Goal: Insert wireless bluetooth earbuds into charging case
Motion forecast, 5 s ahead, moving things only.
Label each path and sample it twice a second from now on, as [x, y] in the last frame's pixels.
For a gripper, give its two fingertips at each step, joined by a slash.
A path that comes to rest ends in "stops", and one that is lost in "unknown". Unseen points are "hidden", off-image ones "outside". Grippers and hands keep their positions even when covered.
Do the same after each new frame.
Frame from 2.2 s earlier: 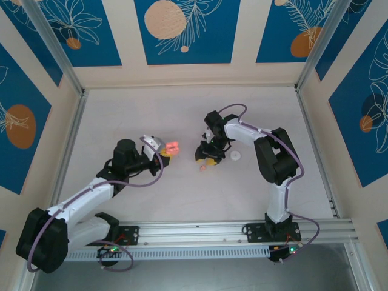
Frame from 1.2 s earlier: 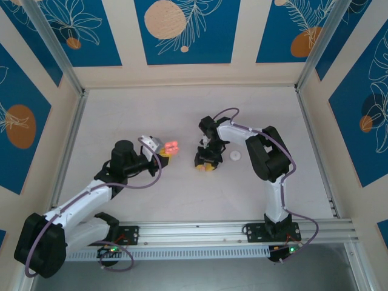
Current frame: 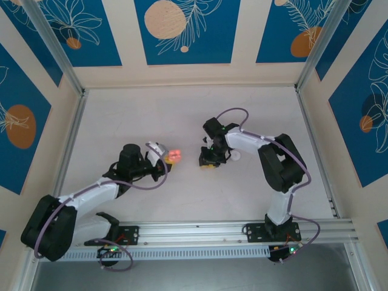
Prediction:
pink earbud charging case: [175, 156] [184, 161] [185, 159] [186, 157] [187, 155] [187, 153] [188, 150] stops
pink wireless earbud: [204, 167] [205, 160] [202, 158] [198, 157] [195, 155] [192, 153] [196, 149] [201, 149] [198, 149] [196, 149] [194, 150]
robot's left gripper: [172, 159]/[174, 162] [182, 165]/[184, 167] [185, 161]/[187, 163] [186, 160]/[187, 162] [185, 158]/[187, 161] [185, 156]/[186, 158] stops
robot's right gripper: [206, 163]/[210, 164] [206, 155]/[210, 156] [202, 150]/[206, 151] [198, 152]/[201, 152] [196, 152]/[200, 152] [192, 149]/[201, 149] [201, 139]/[209, 138] [205, 143]/[209, 142] [200, 144]/[203, 144] [198, 145]/[200, 145] [197, 146]/[198, 145]

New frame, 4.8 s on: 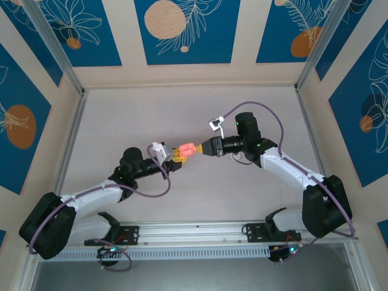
pink earbud charging case: [187, 149] [186, 150] [186, 149] [185, 150] [185, 150] [185, 150] [185, 150] [183, 149] [156, 136] [131, 135] [122, 136]
pink wireless earbud: [195, 150] [193, 150] [192, 151] [189, 152] [187, 152] [187, 151] [187, 152] [186, 152] [153, 166] stops
robot's left gripper: [185, 153]/[186, 156] [184, 154]/[186, 157] [184, 153]/[185, 156] [184, 154]/[185, 156] [183, 154]/[185, 157] [183, 154]/[185, 157] [183, 154]/[185, 157] [181, 152]/[182, 155] [154, 140]/[157, 142] [131, 140]/[134, 140] [120, 141]/[123, 141]
robot's right gripper: [197, 145]/[199, 145] [196, 146]/[197, 146] [194, 146]/[195, 146] [191, 147]/[192, 147] [189, 147]/[191, 147] [191, 145]/[194, 144] [191, 146]/[193, 146] [190, 146]/[192, 146] [191, 136]/[196, 136] [168, 146]/[175, 145] [153, 158]/[161, 156]

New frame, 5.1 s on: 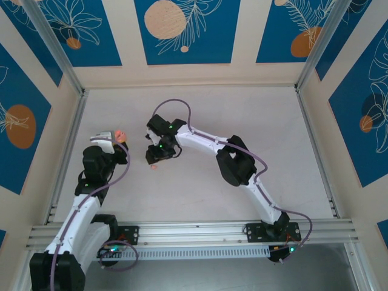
pink wireless earbud: [153, 166] [153, 166] [154, 166] [155, 167] [155, 167] [155, 167] [155, 167] [160, 168] [173, 173] [187, 177] [194, 179]
robot's right gripper: [153, 159]/[161, 157] [151, 164]/[158, 161] [153, 165]/[158, 162] [170, 167]/[176, 165] [180, 166]/[187, 164] [156, 155]/[165, 154] [153, 161]/[161, 160] [154, 163]/[161, 162] [160, 165]/[165, 164] [185, 172]/[189, 171] [195, 171]/[203, 169]

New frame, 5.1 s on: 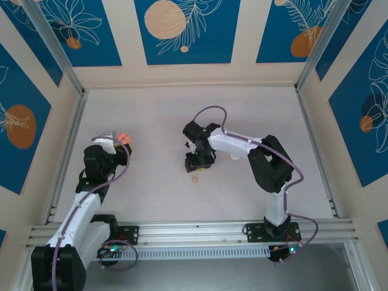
pink earbud charging case: [124, 139] [124, 139] [124, 139] [124, 139] [124, 139] [126, 139] [130, 139] stops
pink wireless earbud: [195, 179] [195, 179] [195, 181] [195, 183] [195, 186] stops
robot's right gripper: [194, 168]/[202, 166] [190, 168]/[197, 167] [190, 174]/[197, 173] [186, 178]/[192, 176] [187, 185]/[191, 183] [192, 175]/[199, 174] [198, 181]/[206, 182] [191, 183]/[199, 183] [192, 183]/[201, 183] [193, 186]/[200, 185] [192, 184]/[197, 184]

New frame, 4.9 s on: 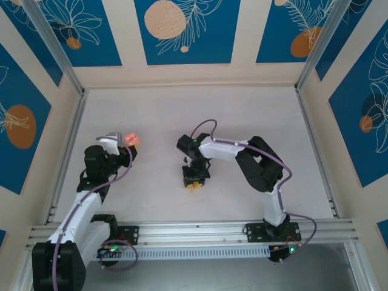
pink earbud charging case: [132, 139] [134, 140] [153, 144] [170, 149] [178, 150] [179, 149] stops
pink wireless earbud: [193, 188] [192, 187] [195, 170] [194, 157] [188, 151] [181, 149] stops
robot's left gripper: [132, 144]/[134, 145] [133, 145]/[136, 145] [152, 149]/[154, 150] [173, 155]/[174, 157] [178, 154]/[179, 156] [179, 153]/[180, 156] [179, 150]/[180, 152] stops
robot's right gripper: [192, 185]/[197, 184] [192, 183]/[196, 182] [196, 165]/[199, 166] [195, 145]/[198, 145] [187, 142]/[190, 140] [179, 143]/[182, 141] [177, 142]/[180, 140] [177, 144]/[182, 139] [177, 145]/[185, 138] [183, 138]/[190, 134] [182, 146]/[186, 144]

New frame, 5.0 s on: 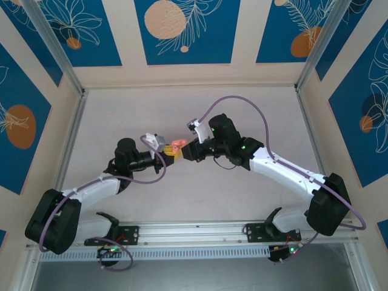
robot's right gripper: [182, 146]/[186, 144] [181, 146]/[184, 145] [180, 144]/[183, 143] [181, 142]/[184, 141] [181, 141]/[185, 140] [178, 141]/[180, 140] [179, 143]/[181, 142] [181, 137]/[184, 136] [177, 141]/[179, 140] [176, 143]/[178, 143] [182, 136]/[187, 134]

